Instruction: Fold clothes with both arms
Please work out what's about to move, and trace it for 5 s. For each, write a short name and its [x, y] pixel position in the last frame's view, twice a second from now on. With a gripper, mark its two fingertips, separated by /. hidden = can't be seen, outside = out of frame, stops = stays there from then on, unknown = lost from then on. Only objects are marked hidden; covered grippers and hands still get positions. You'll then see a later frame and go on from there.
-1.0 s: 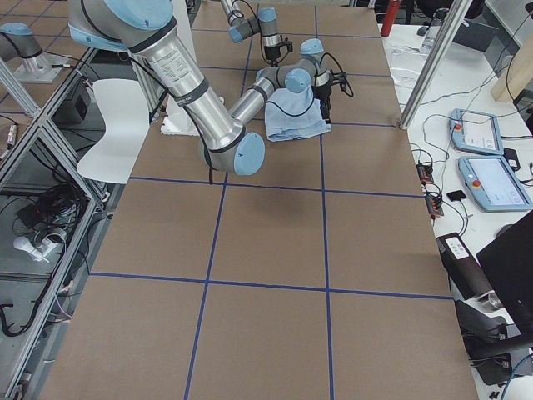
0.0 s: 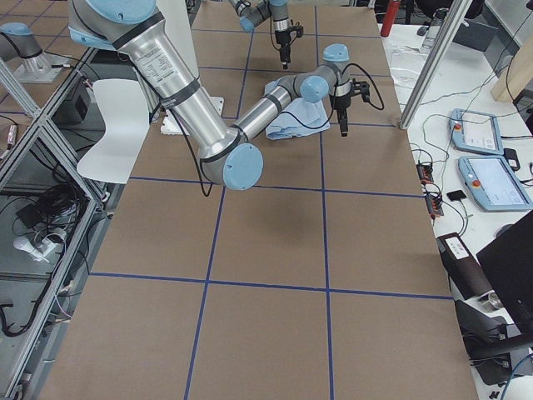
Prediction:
robot's left gripper: [289, 64]/[286, 70] [311, 22]/[304, 31] outside outside outside outside outside stops
robot's right gripper: [342, 122]/[345, 137] [343, 161]/[351, 179] [320, 210]/[330, 233] [280, 246]/[282, 275] [268, 249]/[268, 279] [264, 254]/[264, 283] [260, 257]/[260, 286] [262, 255]/[262, 284] stops

